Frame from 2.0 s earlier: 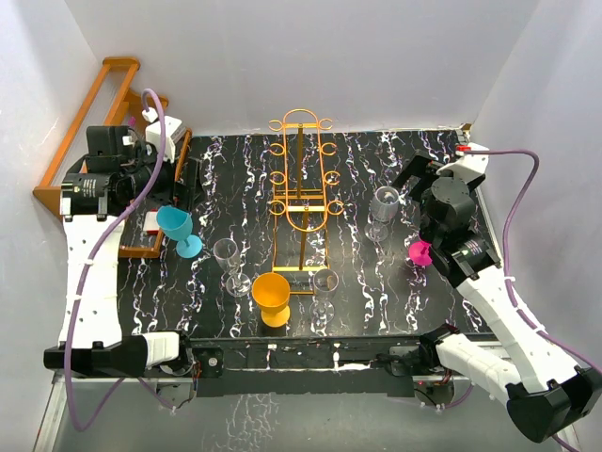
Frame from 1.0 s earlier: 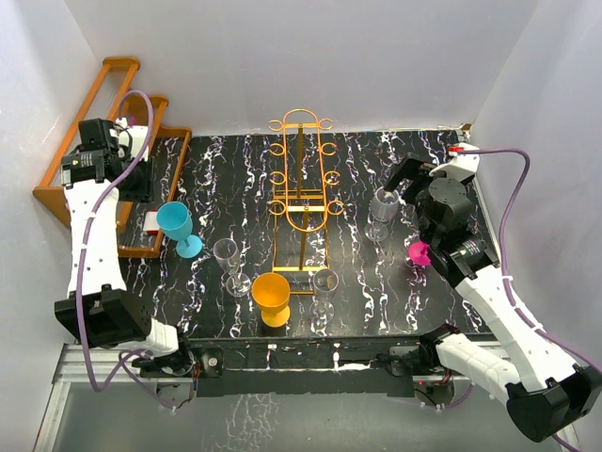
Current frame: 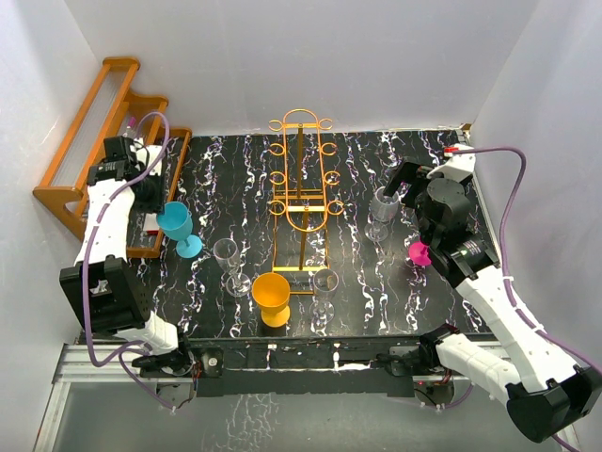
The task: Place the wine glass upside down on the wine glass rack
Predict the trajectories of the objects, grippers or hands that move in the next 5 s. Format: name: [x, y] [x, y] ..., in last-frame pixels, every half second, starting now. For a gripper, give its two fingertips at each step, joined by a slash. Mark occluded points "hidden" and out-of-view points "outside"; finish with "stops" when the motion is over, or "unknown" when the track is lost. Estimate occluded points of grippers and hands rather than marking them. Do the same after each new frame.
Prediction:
blue wine glass: [179, 229] [180, 225] [152, 95] [183, 66] [196, 114] [201, 120] [210, 129] [215, 126] [222, 127] [234, 116] [327, 71]
robot's left gripper: [153, 212]/[162, 212] [162, 212]/[162, 212] [123, 91]/[123, 91] [145, 79]/[146, 79] [159, 134]/[160, 134] [167, 138]/[167, 138] [177, 145]/[178, 145] [185, 143]/[185, 143] [194, 150]/[195, 150] [197, 151]/[203, 152] [185, 142]/[222, 160]
robot's right gripper: [394, 169]/[431, 179] [396, 168]/[435, 178] [406, 132]/[448, 140] [322, 112]/[335, 99] [252, 109]/[251, 100] [231, 98]/[230, 87] [220, 91]/[221, 86] [217, 98]/[219, 92] [230, 88]/[230, 86] [227, 83]/[228, 82] [364, 14]/[369, 13]

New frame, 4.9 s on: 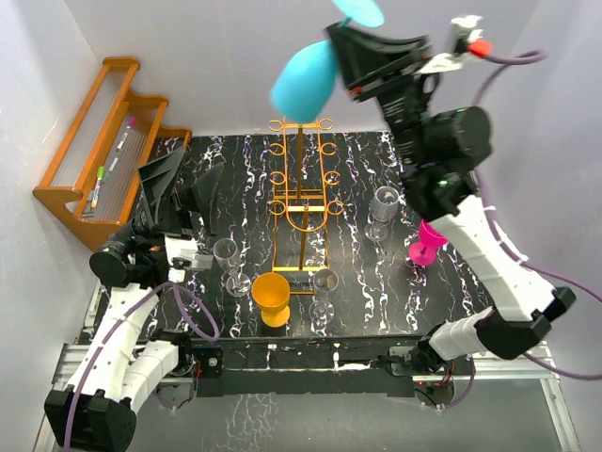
blue wine glass: [315, 67] [398, 98] [366, 137] [354, 141] [348, 141] [340, 143] [337, 146] [325, 151] stops
robot's left gripper: [187, 149]/[222, 163] [141, 85]/[191, 114] [154, 142]/[195, 158] [182, 199]/[213, 214] [190, 210]/[219, 224] [192, 216]/[221, 229] [194, 216]/[222, 229] [195, 218]/[222, 231] [200, 221]/[221, 231] [205, 232]/[220, 240] [209, 243]/[220, 248]
robot's right gripper: [329, 25]/[332, 23] [405, 69]/[409, 68] [358, 117]/[361, 114] [343, 126]/[345, 123] [337, 127]/[339, 123] [328, 130]/[329, 126] [327, 131]/[329, 127] [326, 134]/[330, 124] [345, 137]/[363, 117] [386, 124]/[422, 114] [420, 129]/[456, 136]

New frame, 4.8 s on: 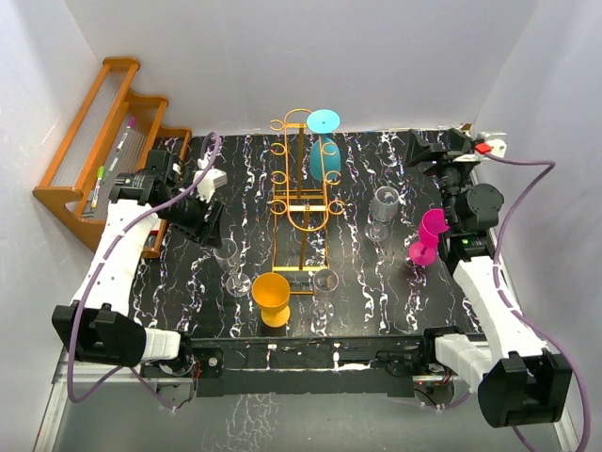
clear champagne flute: [231, 265] [229, 265] [200, 189] [191, 108] [189, 95] [192, 106] [199, 111] [200, 114] [200, 117] stops
robot's left gripper: [207, 238]/[220, 245] [215, 245]/[216, 245] [181, 167]/[182, 167] [159, 121]/[160, 122] [141, 121]/[142, 122] [152, 135]/[153, 135] [157, 136]/[158, 137] [158, 139]/[159, 139] [158, 143]/[159, 143] [157, 147]/[158, 147] [159, 148]/[161, 148]
robot's right gripper: [412, 129]/[451, 128] [418, 133]/[455, 137] [418, 115]/[451, 118] [359, 89]/[366, 77] [250, 107]/[254, 106] [228, 93]/[230, 92] [220, 87]/[221, 84] [214, 88]/[215, 86] [210, 86]/[210, 85] stops

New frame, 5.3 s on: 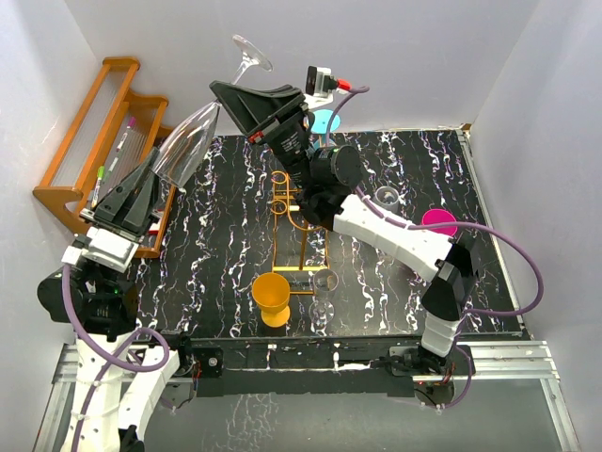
clear champagne flute: [203, 121] [269, 74] [418, 101] [395, 161] [362, 169] [350, 169] [346, 168] [343, 169] [336, 173] [333, 177] [329, 178]
robot's left gripper: [160, 147]/[161, 148] [149, 133]/[195, 159] [172, 155]/[209, 174] [195, 211]/[223, 226] [210, 237]/[230, 251] [210, 242]/[231, 256] [210, 241]/[230, 255] [210, 241]/[231, 255] [212, 243]/[232, 256] [237, 253]/[252, 268] [241, 256]/[254, 269]
robot's right gripper: [214, 82]/[214, 81] [282, 26]/[285, 26] [419, 78]/[424, 78] [390, 144]/[393, 143] [351, 154]/[353, 152] [338, 157]/[340, 154] [334, 156]/[336, 153] [332, 156]/[334, 153] [327, 160]/[329, 157] [326, 163]/[333, 153] [340, 156]/[360, 138]

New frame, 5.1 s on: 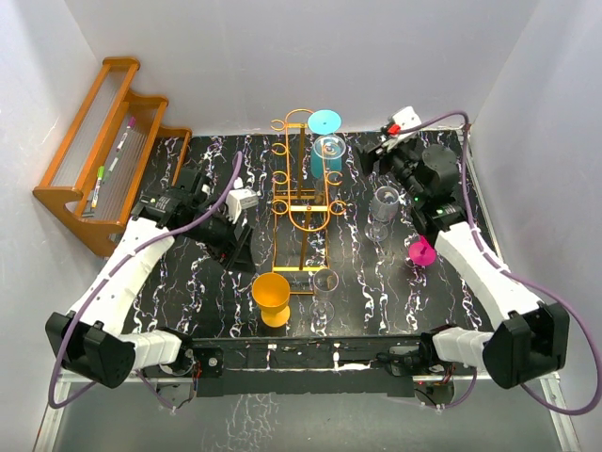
orange wine glass: [272, 299] [272, 299] [272, 299] [267, 300] [262, 302] [244, 278] [207, 226] [174, 173] [167, 158] [173, 166] [178, 170]
robot's left gripper: [243, 259]/[256, 271] [246, 264]/[258, 279] [250, 270]/[260, 285] [259, 274]/[260, 275] [257, 277]/[257, 277] [238, 250]/[238, 250] [179, 217]/[179, 217] [155, 183]/[155, 183] [150, 194]/[150, 194] [159, 205]/[159, 205] [162, 205]/[162, 205]
robot's right gripper: [355, 143]/[381, 128] [387, 124]/[421, 116] [394, 122]/[429, 116] [398, 121]/[435, 115] [401, 120]/[438, 115] [405, 116]/[446, 110] [353, 115]/[378, 95] [248, 131]/[252, 124] [209, 134]/[213, 131] [179, 131]/[182, 130] [194, 124]/[196, 123]

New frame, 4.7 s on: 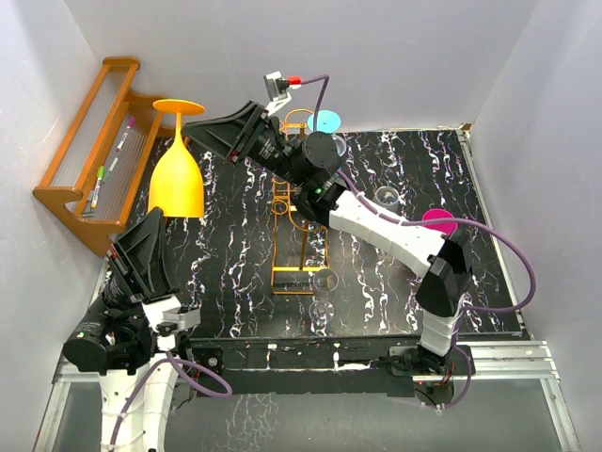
orange wine glass: [177, 170] [179, 170] [183, 171] [189, 173] [190, 171] [189, 169] [335, 104] [374, 152] [379, 188] [370, 196] [357, 202]
robot's left gripper: [161, 206]/[161, 206] [165, 205]/[166, 205] [169, 205]/[169, 205] [177, 207]/[177, 207] [177, 204]/[177, 204] [166, 197]/[190, 199] [145, 187]/[183, 196] [113, 145]/[165, 174] [156, 185]/[193, 202] [171, 211]/[203, 223] [184, 223]/[211, 235]
robot's right gripper: [183, 126]/[185, 124] [192, 125]/[193, 123] [186, 133]/[186, 133] [186, 135]/[184, 135] [186, 136]/[184, 136] [187, 130]/[188, 130] [338, 59]/[341, 56] [381, 136]/[386, 135] [389, 161]/[393, 160] [360, 178]/[363, 175] [346, 186]/[348, 183]

